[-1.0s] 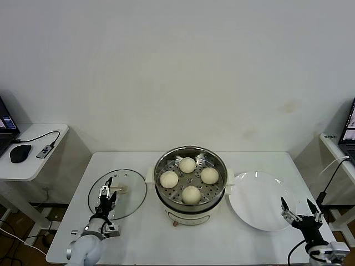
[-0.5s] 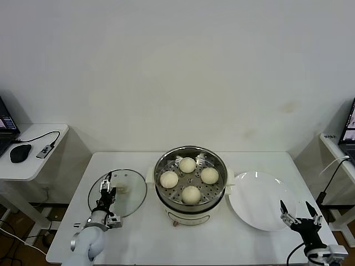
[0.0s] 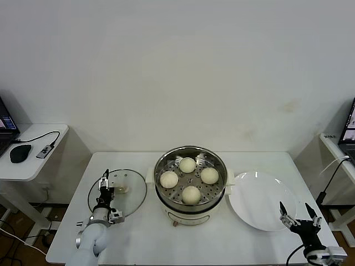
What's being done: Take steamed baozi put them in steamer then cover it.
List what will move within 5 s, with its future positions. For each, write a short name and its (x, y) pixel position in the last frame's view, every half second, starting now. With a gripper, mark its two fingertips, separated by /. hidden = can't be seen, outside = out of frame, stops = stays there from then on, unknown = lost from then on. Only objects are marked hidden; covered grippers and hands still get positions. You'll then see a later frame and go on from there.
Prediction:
glass lid with cream handle: (118, 194) (117, 194) (113, 195) (104, 192) (96, 184) (111, 172) (142, 162) (177, 165) (189, 167) (189, 170) (190, 172)
robot's left gripper: (108, 169)/(113, 182) (109, 172)/(113, 180) (109, 177)/(109, 178) (99, 174)/(100, 175) (82, 165)/(83, 166) (95, 153)/(96, 154) (129, 141)/(130, 143) (167, 142)/(168, 144) (181, 144)/(181, 146) (183, 149)/(184, 150) (186, 153)/(186, 154)

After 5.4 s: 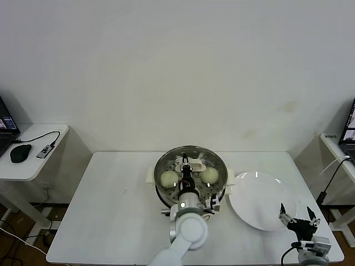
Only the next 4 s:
robot's left gripper: (186, 153)/(186, 155) (188, 154)/(188, 155) (190, 155)/(190, 157) (190, 152)/(193, 165) (182, 153)/(189, 171) (145, 148)/(165, 163) (116, 174)/(139, 182) (111, 201)/(134, 206) (113, 211)/(137, 215)
robot's right gripper: (307, 207)/(283, 203) (307, 208)/(283, 204) (307, 209)/(283, 204) (306, 209)/(282, 205) (307, 208)/(283, 204) (301, 203)/(277, 201) (292, 208)/(268, 207) (287, 213)/(263, 212) (285, 212)/(261, 211)

